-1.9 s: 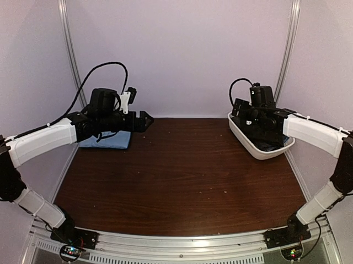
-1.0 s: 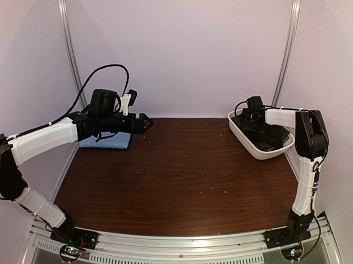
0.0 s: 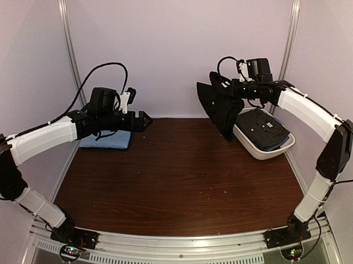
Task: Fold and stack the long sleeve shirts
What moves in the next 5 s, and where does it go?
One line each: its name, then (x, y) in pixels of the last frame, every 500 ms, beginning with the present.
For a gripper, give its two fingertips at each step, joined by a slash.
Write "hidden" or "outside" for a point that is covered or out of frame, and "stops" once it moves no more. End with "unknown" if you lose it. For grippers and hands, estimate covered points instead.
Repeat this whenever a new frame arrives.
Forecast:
black long sleeve shirt: (222, 104) (193, 124) (182, 171) (181, 175) (181, 175) (181, 174) (181, 174) (180, 172) (172, 169) (168, 177) (166, 179)
robot's left gripper: (134, 120)/(152, 121) (130, 112)/(148, 113) (138, 125)/(155, 125) (141, 148)/(158, 148) (145, 158)/(159, 157) (148, 163)/(156, 163) (156, 161)/(157, 161) (156, 154)/(156, 154) (145, 147)/(146, 147) (139, 168)/(140, 167) (135, 166)/(141, 165)
robot's right gripper: (231, 89)/(232, 89) (193, 104)/(196, 104) (192, 131)/(205, 130) (180, 174)/(194, 165) (193, 166)/(195, 165) (199, 160)/(199, 160) (192, 163)/(206, 157) (190, 173)/(203, 168) (194, 161)/(196, 160) (178, 187)/(192, 178) (180, 188)/(190, 182)

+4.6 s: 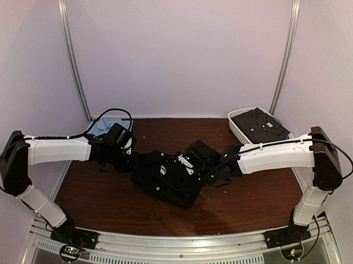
black long sleeve shirt: (167, 179) (166, 179) (168, 177) (170, 171) (173, 164) (174, 164) (174, 164) (174, 163) (174, 160) (175, 159) (177, 161)
robot's left gripper: (138, 168)/(140, 168) (135, 166)/(141, 165) (136, 163)/(142, 162) (140, 157)/(141, 157) (137, 132)/(148, 129) (132, 145)/(144, 142) (146, 164)/(151, 164) (148, 167)/(152, 167) (137, 162)/(146, 162) (145, 166)/(152, 165) (163, 159)/(163, 159)
robot's right gripper: (178, 188)/(193, 179) (180, 187)/(189, 182) (189, 169)/(189, 169) (196, 148)/(196, 148) (199, 129)/(200, 129) (195, 131)/(207, 130) (192, 148)/(204, 147) (193, 154)/(202, 154) (196, 152)/(196, 152) (197, 143)/(197, 143) (197, 145)/(197, 145)

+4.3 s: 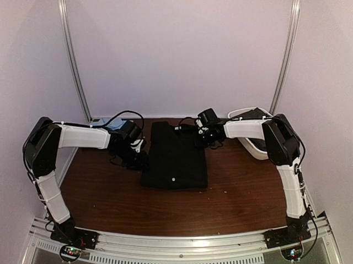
black long sleeve shirt: (175, 158) (176, 160) (178, 163) (179, 164) (178, 168) (176, 171) (176, 171) (177, 171) (177, 173) (179, 181) (180, 183)
robot's left gripper: (141, 169)/(149, 169) (155, 160)/(155, 160) (170, 193)/(170, 193) (159, 204)/(159, 204) (149, 205)/(154, 207) (150, 177)/(157, 177) (152, 173)/(159, 173) (152, 174)/(160, 174) (152, 176)/(159, 175) (149, 184)/(156, 183) (149, 162)/(159, 162)
robot's right gripper: (196, 144)/(196, 144) (197, 145)/(197, 145) (197, 145)/(197, 145) (197, 146)/(197, 146) (196, 144)/(204, 143) (192, 161)/(204, 155) (185, 175)/(196, 166) (185, 182)/(196, 174) (203, 181)/(203, 181) (207, 217)/(209, 216) (188, 181)/(202, 177)

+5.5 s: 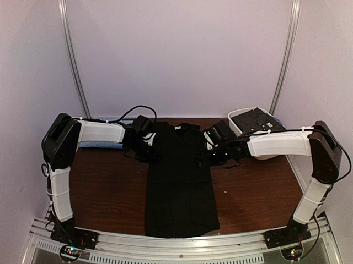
black long sleeve shirt: (180, 183) (180, 183) (180, 183) (180, 183) (180, 183) (180, 183) (180, 183) (180, 181) (180, 180) (180, 174) (182, 169)
robot's left gripper: (153, 162)/(162, 161) (155, 163)/(162, 162) (163, 161)/(163, 161) (163, 154)/(163, 154) (163, 153)/(164, 153) (163, 153)/(164, 153) (163, 152)/(164, 152) (162, 151)/(163, 151) (151, 138)/(152, 138) (101, 89)/(101, 89) (92, 86)/(92, 85)
robot's right gripper: (194, 162)/(207, 161) (194, 160)/(206, 159) (192, 160)/(205, 159) (190, 161)/(202, 160) (192, 162)/(198, 161) (176, 166)/(191, 163) (180, 166)/(188, 165) (184, 165)/(184, 165) (197, 143)/(197, 143) (248, 94)/(248, 94) (271, 87)/(271, 87)

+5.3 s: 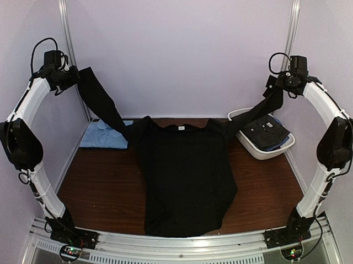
black long sleeve shirt: (184, 168) (182, 172) (181, 176) (181, 176) (181, 176) (180, 177) (180, 177) (180, 177) (176, 179) (171, 183) (171, 183)
robot's left gripper: (79, 79)/(80, 78) (89, 87)/(89, 87) (130, 130)/(130, 130) (129, 142)/(130, 142) (99, 155)/(102, 154) (100, 148)/(112, 143) (138, 148)/(148, 144) (138, 159)/(148, 155) (129, 159)/(139, 156) (122, 163)/(132, 161) (121, 156)/(132, 154)
robot's right gripper: (282, 83)/(282, 83) (274, 88)/(274, 88) (236, 128)/(236, 128) (223, 134)/(231, 133) (221, 141)/(229, 140) (218, 144)/(226, 143) (212, 150)/(219, 150) (210, 164)/(217, 163) (211, 172)/(218, 172) (209, 178)/(216, 177) (189, 145)/(193, 145)

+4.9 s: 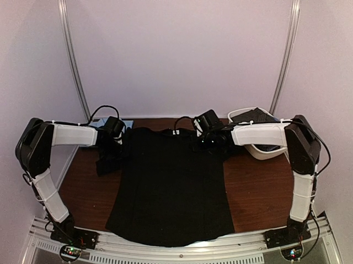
robot's left gripper: (121, 159)/(132, 157) (121, 153)/(132, 151) (120, 150)/(130, 148) (118, 147)/(129, 145) (122, 146)/(132, 143) (124, 145)/(135, 141) (125, 143)/(136, 140) (127, 144)/(137, 141) (138, 143)/(148, 140) (157, 141)/(166, 139) (170, 129)/(177, 128)
robot's right gripper: (191, 146)/(195, 146) (189, 142)/(192, 142) (188, 127)/(190, 129) (187, 123)/(190, 126) (191, 105)/(201, 112) (211, 111)/(228, 115) (228, 123)/(245, 123) (234, 132)/(244, 131) (239, 133)/(239, 133) (230, 121)/(230, 121) (209, 118)/(209, 118)

